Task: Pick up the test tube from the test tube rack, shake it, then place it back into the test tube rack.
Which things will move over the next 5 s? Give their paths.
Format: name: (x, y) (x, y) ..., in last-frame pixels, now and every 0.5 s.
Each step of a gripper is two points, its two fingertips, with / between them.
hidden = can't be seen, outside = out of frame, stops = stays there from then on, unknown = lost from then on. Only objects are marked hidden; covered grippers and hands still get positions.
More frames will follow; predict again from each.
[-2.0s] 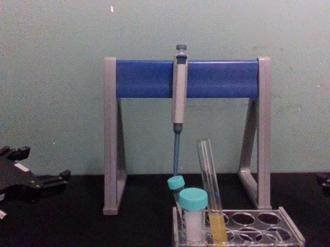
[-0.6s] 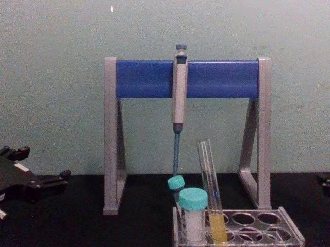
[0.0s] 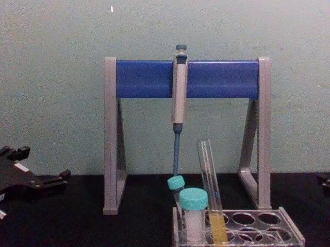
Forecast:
glass test tube with yellow liquid: (213, 195) (213, 195) (213, 195) (213, 195) (213, 195) (213, 195) (213, 195) (214, 194) (215, 191) (218, 185) (223, 171)
robot's right gripper: (321, 177)/outside (304, 185)/outside (264, 192)/(300, 170) (200, 186)/(232, 167) (187, 186)/(218, 167) (186, 185)/(216, 167) (190, 182)/(211, 169) (199, 177)/(207, 173) (199, 177)/(207, 173) (207, 167)/(214, 163) (218, 155)/(225, 151)

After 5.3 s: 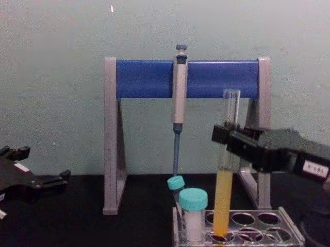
glass test tube with yellow liquid: (226, 163) (241, 155) (255, 146) (270, 138) (244, 138) (239, 130) (241, 129) (240, 130) (238, 130) (248, 129) (254, 130)
robot's right gripper: (217, 131)/(224, 128) (225, 98)/(233, 95) (232, 99)/(240, 97) (259, 109)/(267, 106) (229, 110)/(236, 108) (230, 99)/(237, 97) (251, 98)/(258, 96) (247, 114)/(254, 111) (224, 102)/(231, 100) (233, 100)/(241, 98) (264, 101)/(271, 99)

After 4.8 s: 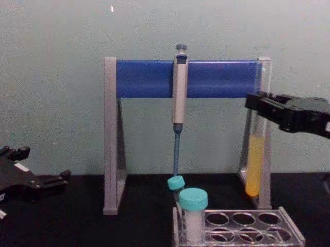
glass test tube with yellow liquid: (258, 128) (248, 134) (237, 139) (246, 135) (249, 134) (247, 135) (241, 141) (231, 152) (228, 163) (226, 176) (219, 188)
robot's right gripper: (250, 98)/(258, 96) (257, 115)/(265, 112) (224, 112)/(231, 110) (239, 104)/(246, 102) (241, 104)/(248, 102) (240, 106)/(247, 104) (234, 106)/(241, 104) (221, 119)/(227, 117) (218, 129)/(224, 126) (216, 144)/(222, 140) (208, 167)/(214, 163)

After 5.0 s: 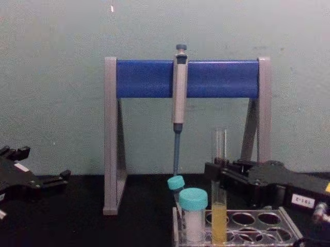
robot's right gripper: (208, 167)/(214, 163) (208, 176)/(214, 171) (209, 176)/(215, 172) (201, 180)/(219, 169) (197, 184)/(224, 166) (198, 165)/(225, 147) (245, 103)/(276, 91) (311, 147)/outside (315, 206)/outside (298, 232)/outside (296, 236)/outside

